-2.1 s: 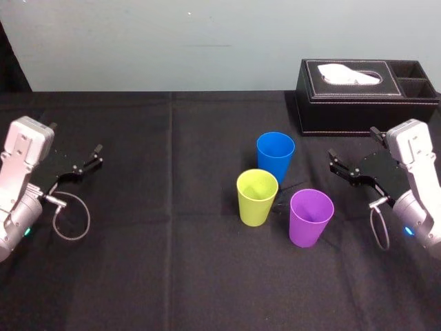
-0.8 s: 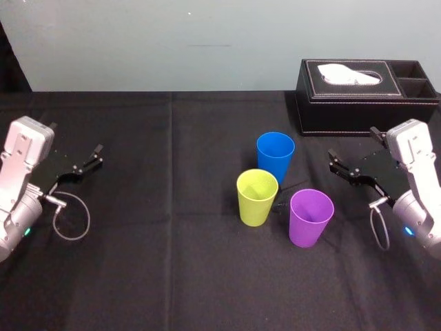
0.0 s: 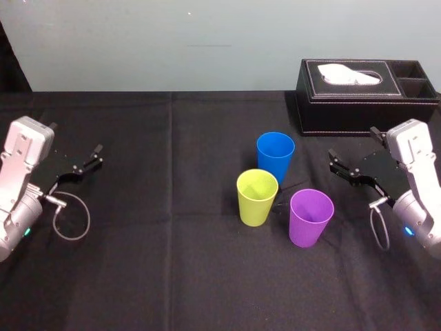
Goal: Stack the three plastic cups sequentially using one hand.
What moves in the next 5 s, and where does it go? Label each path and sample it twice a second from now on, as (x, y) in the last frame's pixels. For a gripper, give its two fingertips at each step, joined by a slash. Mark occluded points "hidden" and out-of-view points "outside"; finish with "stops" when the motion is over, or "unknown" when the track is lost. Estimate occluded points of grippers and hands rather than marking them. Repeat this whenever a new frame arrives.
robot's right gripper: (331, 151)/(370, 132) (331, 151)/(370, 132) (331, 151)/(370, 132) (330, 152)/(369, 132) (337, 165)/(376, 146) (344, 211)/(381, 188) (345, 232)/(381, 207) (328, 245)/(362, 218) (309, 245)/(341, 219) (299, 238)/(331, 213) (293, 229)/(326, 206)

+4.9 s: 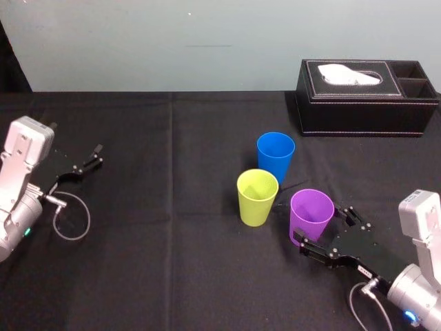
purple plastic cup: (310, 217) (310, 217) (310, 217) (310, 215) (309, 206) (308, 197) (306, 175) (301, 133) (292, 119) (283, 114) (281, 117)
robot's right gripper: (294, 231)/(327, 208) (288, 222)/(322, 200) (286, 223)/(319, 200) (289, 220)/(315, 202) (290, 219)/(314, 203) (289, 214)/(314, 196) (286, 180)/(311, 160) (280, 135)/(305, 117) (270, 120)/(294, 105) (263, 116)/(286, 102) (262, 116)/(285, 103)

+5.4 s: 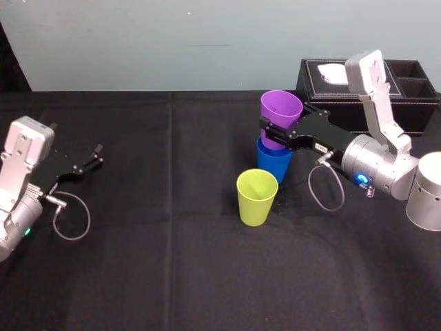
purple plastic cup: (280, 119) (279, 124) (278, 129) (276, 144) (275, 153) stops
robot's right gripper: (261, 120)/(284, 107) (260, 128)/(283, 115) (260, 130)/(283, 116) (258, 131)/(286, 114) (257, 132)/(288, 114) (259, 121)/(291, 101) (281, 159)/(311, 136) (288, 223)/(315, 195) (273, 236)/(300, 208) (265, 233)/(293, 206) (259, 226)/(287, 200)

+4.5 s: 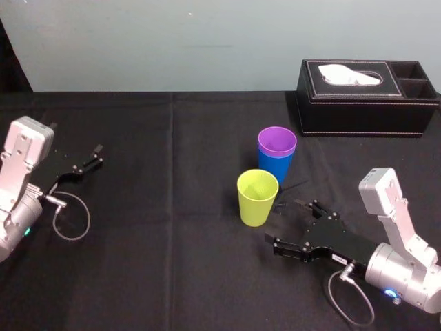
lime green plastic cup: (256, 197) (256, 197) (256, 197) (256, 197) (256, 197) (257, 196) (258, 192) (259, 183) (262, 166) (271, 123) (279, 107)
robot's right gripper: (265, 233)/(293, 206) (259, 226)/(287, 200) (252, 222)/(281, 196) (246, 216)/(275, 192) (238, 209)/(267, 185) (234, 204)/(263, 181) (236, 203)/(263, 181) (238, 200)/(259, 184) (237, 176)/(259, 157) (247, 125)/(270, 109) (256, 114)/(279, 100)

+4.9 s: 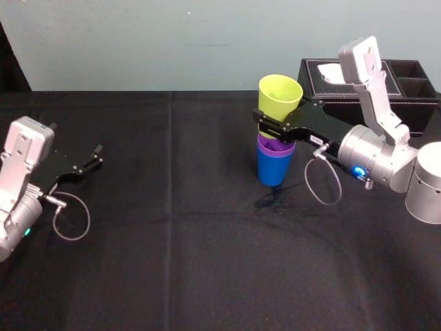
lime green plastic cup: (278, 105) (280, 113) (281, 121) (279, 134) (277, 146) stops
robot's right gripper: (255, 112)/(278, 98) (259, 119)/(282, 105) (259, 128)/(282, 114) (259, 130)/(281, 116) (255, 133)/(287, 113) (258, 128)/(290, 108) (295, 118)/(332, 106) (327, 136)/(368, 131) (326, 144)/(366, 139) stops

